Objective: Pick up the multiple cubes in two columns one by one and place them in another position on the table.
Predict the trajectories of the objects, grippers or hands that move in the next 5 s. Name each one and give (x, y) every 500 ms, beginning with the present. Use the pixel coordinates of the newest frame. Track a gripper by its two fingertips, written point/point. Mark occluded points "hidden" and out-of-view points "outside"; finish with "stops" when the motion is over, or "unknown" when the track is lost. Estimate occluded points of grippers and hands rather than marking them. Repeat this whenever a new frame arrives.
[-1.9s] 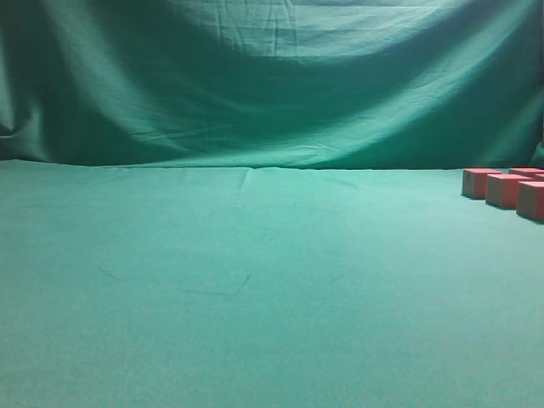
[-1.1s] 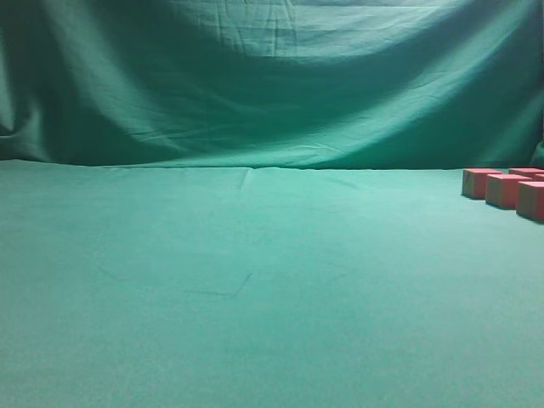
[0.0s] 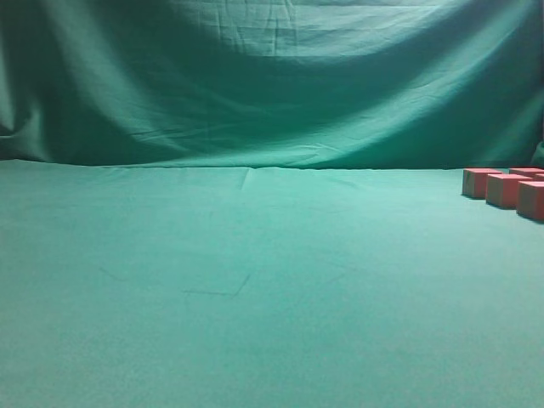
pink cube: hidden hidden hidden hidden hidden hidden hidden hidden (539, 143) (452, 75) (401, 113)
black robot gripper: outside outside outside outside outside outside outside outside (508, 157)/(542, 153) (420, 87)/(471, 80) (375, 126)/(418, 119)

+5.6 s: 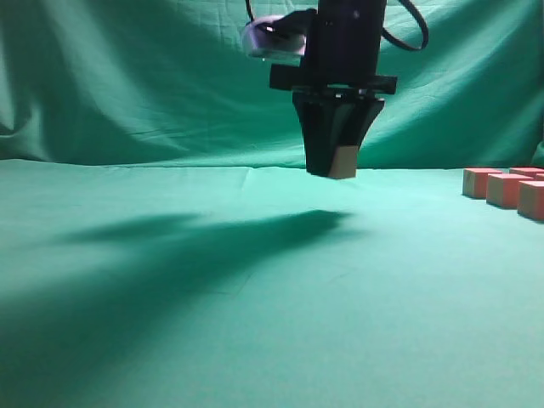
pink cube: (337, 161) (335, 177) (334, 194) stops
black robot gripper: (319, 175)/(349, 170) (319, 193)/(349, 185) (320, 210)/(348, 201) (310, 212)/(358, 197) (318, 133)/(372, 123) outside outside outside outside outside outside

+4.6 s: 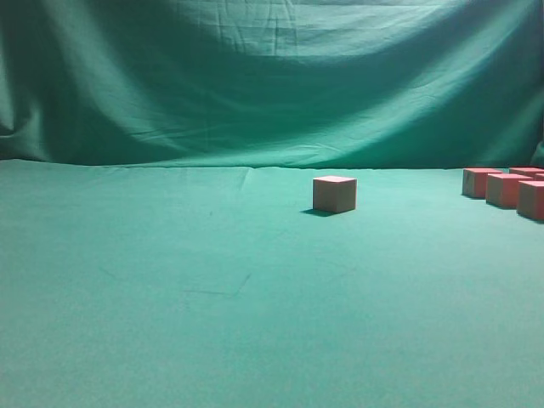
pink cube: hidden hidden hidden (388, 3) (246, 62) (266, 123) (282, 173) (282, 187) stops
black robot gripper: outside outside outside (364, 4)/(404, 0) (226, 71)/(257, 61) (253, 134)/(274, 124) (272, 185)/(287, 176) (271, 198)/(287, 190) (274, 199)/(291, 189) (268, 179)/(298, 162) (274, 73)/(309, 59)

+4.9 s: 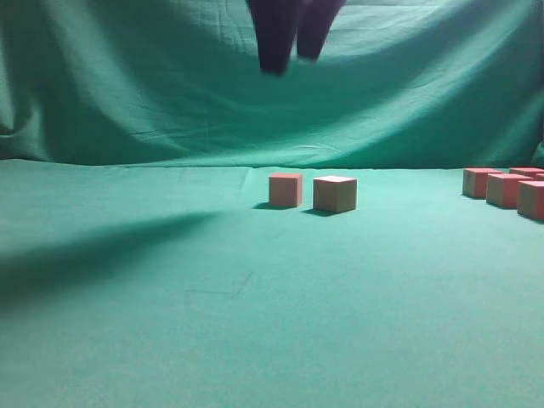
pink cube: hidden hidden hidden hidden hidden hidden hidden hidden (399, 67) (252, 64) (221, 157)
black robot gripper: (274, 73)/(309, 59) outside outside outside (542, 198)/(542, 190) (540, 215)/(542, 207) (536, 233)/(542, 224) (472, 161)/(498, 152) (373, 85)/(416, 75) (227, 79)/(268, 71) (198, 172)/(237, 168)

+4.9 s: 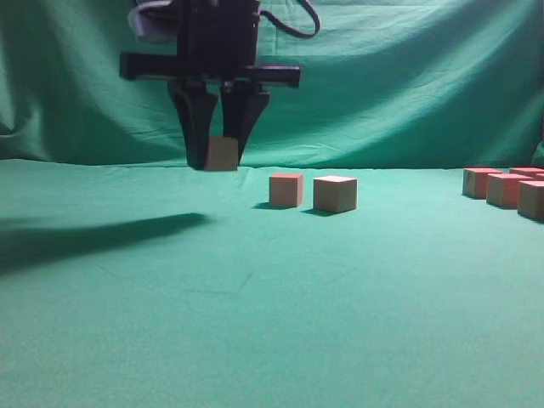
pink cube: (219, 154) (225, 169) (230, 183) (232, 190) stops
black robot gripper: (196, 168)/(235, 165) (204, 184)/(242, 179) (212, 198)/(249, 192) (211, 205)/(254, 198) (201, 206)/(257, 197) (192, 166)/(247, 157) (188, 141)/(241, 133) outside outside outside outside

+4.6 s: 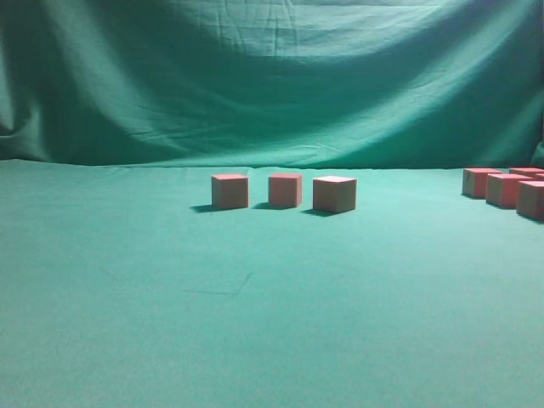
pink cube: hidden hidden hidden hidden hidden (529, 35) hidden (202, 86) (190, 156) (186, 177) (196, 200)
black robot gripper: outside outside outside outside outside (505, 48)/(542, 44) outside (171, 101)/(225, 111) (166, 173)/(212, 175) (165, 193)/(209, 194) (175, 217)/(218, 216)

